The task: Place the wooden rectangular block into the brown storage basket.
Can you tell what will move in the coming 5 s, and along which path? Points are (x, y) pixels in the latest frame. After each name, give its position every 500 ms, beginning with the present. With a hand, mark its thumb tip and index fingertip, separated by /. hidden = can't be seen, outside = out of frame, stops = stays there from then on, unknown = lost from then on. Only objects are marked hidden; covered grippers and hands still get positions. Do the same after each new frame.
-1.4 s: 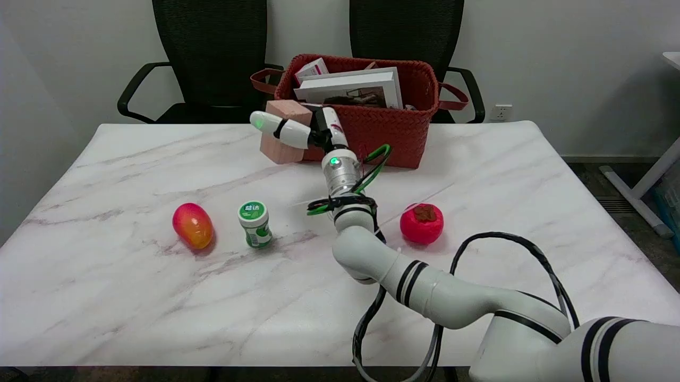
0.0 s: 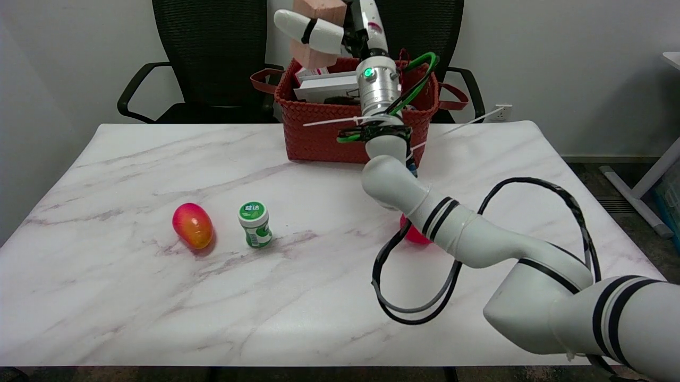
wooden rectangular block: (317, 30) (341, 27) (366, 24) (390, 25) (404, 38) (408, 50) (410, 66) (414, 86) (416, 102) stops
white five-fingered robot hand: (277, 17)/(330, 3) (303, 15)/(355, 2) (329, 13)/(380, 2) (355, 14)/(403, 3) (371, 24)/(416, 16) (378, 36)/(422, 28) (379, 40)/(429, 25) (377, 39)/(437, 13) (381, 31)/(454, 2) (414, 20)/(498, 0) (439, 44)/(536, 0)

